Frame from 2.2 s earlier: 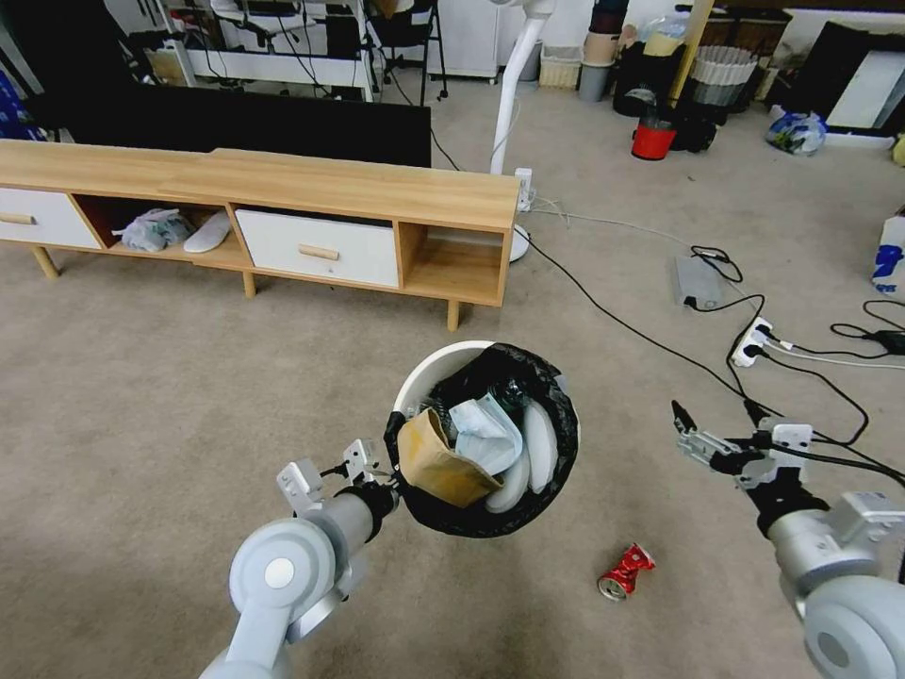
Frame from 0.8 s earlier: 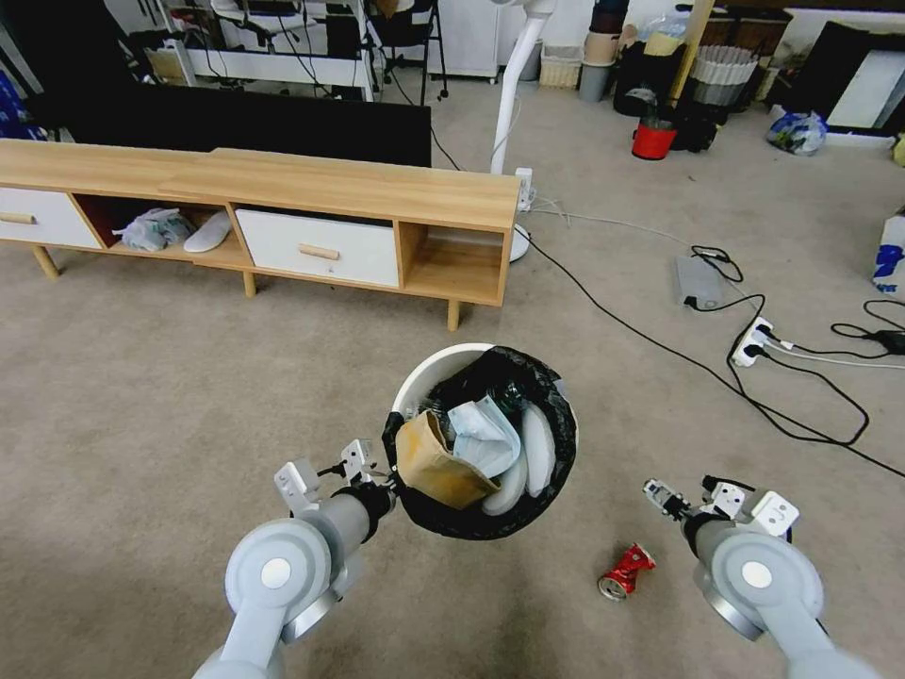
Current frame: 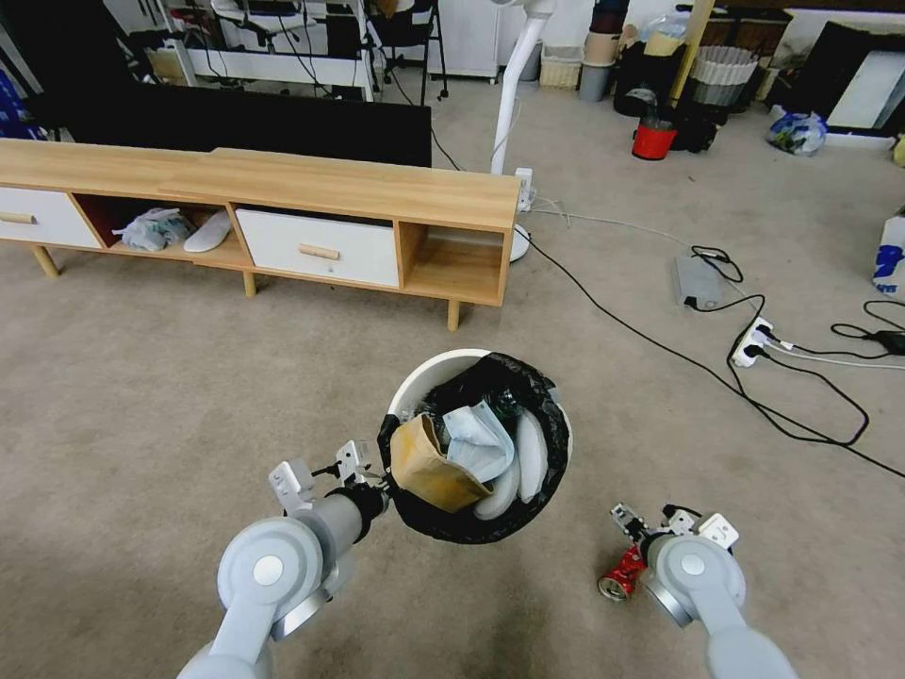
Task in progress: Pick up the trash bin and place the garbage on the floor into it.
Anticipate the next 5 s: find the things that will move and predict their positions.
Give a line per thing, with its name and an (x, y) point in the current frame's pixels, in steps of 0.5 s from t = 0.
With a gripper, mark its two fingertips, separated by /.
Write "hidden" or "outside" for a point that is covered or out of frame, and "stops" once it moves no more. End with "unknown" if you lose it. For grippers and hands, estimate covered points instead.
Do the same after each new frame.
crushed red soda can: (625, 572) (625, 572) (625, 572) (625, 572) (625, 572) (626, 573) (628, 578) (629, 579) (634, 580) (638, 581) (648, 568)
robot's right gripper: (656, 561)/(618, 514) (665, 572)/(628, 524) (660, 585)/(624, 538) (663, 593)/(625, 545) (658, 596)/(620, 550) (666, 596)/(627, 550) (673, 599)/(632, 554) (671, 604)/(630, 558) (658, 592)/(635, 567) (648, 581)/(637, 569) (656, 569)/(645, 557)

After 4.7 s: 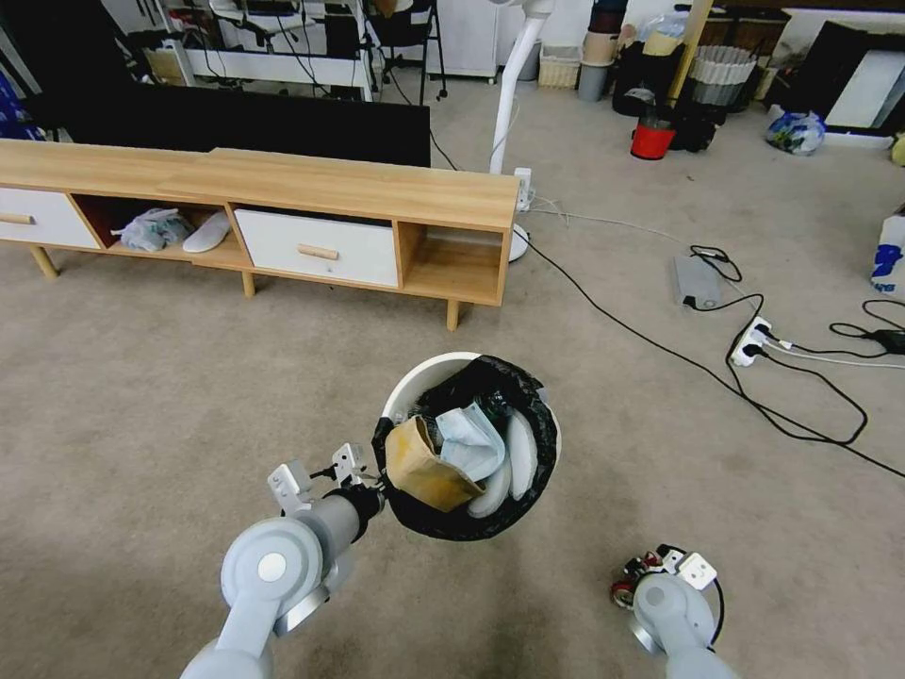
white trash bin with black liner: (467, 446) (470, 446) (464, 458) (479, 465) (494, 471) (511, 476) (535, 475) (559, 473) stops
crushed red soda can: (638, 580) (655, 560) (706, 506) (699, 478) (693, 450) (680, 429) (642, 436) (603, 443) (589, 451) (585, 456) (571, 471)
robot's left gripper: (415, 465)/(416, 465) (417, 466)/(417, 466) (411, 474)/(411, 474) (419, 488)/(419, 488) (430, 495)/(430, 495) (455, 498)/(455, 498) (490, 492)/(490, 492) (505, 493)/(505, 493) stops
robot's right gripper: (648, 579)/(638, 567) (668, 552)/(657, 540) (711, 504)/(697, 493) (736, 450)/(718, 442) (718, 423)/(699, 418) (680, 407)/(663, 405) (635, 404)/(619, 405) (592, 420)/(577, 422) (585, 431)/(570, 435) (588, 438)/(569, 443) (606, 437)/(558, 449)

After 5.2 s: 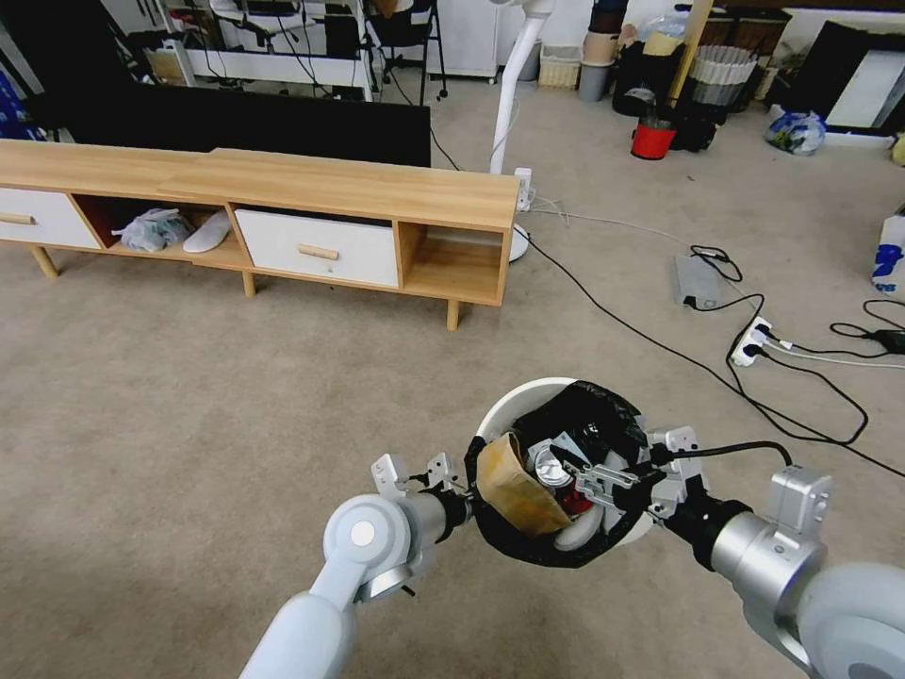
white trash bin with black liner: (561, 472) (559, 474) (548, 475) (537, 475) (524, 475) (515, 476) (509, 476) (503, 477) stops
crushed red soda can: (563, 480) (560, 481) (548, 482) (537, 484) (526, 483) (518, 483) (512, 484) (506, 485) stops
robot's left gripper: (504, 492)/(504, 492) (501, 493)/(501, 493) (494, 493)/(494, 493) (483, 498)/(483, 498) (467, 495)/(467, 495) (456, 495)/(456, 495) (446, 494)/(446, 494) stops
robot's right gripper: (605, 436)/(557, 448) (608, 427)/(558, 440) (617, 399)/(561, 417) (658, 358)/(595, 381) (711, 368)/(634, 398) (746, 357)/(655, 399) (776, 371)/(674, 408) (780, 371)/(677, 407) stops

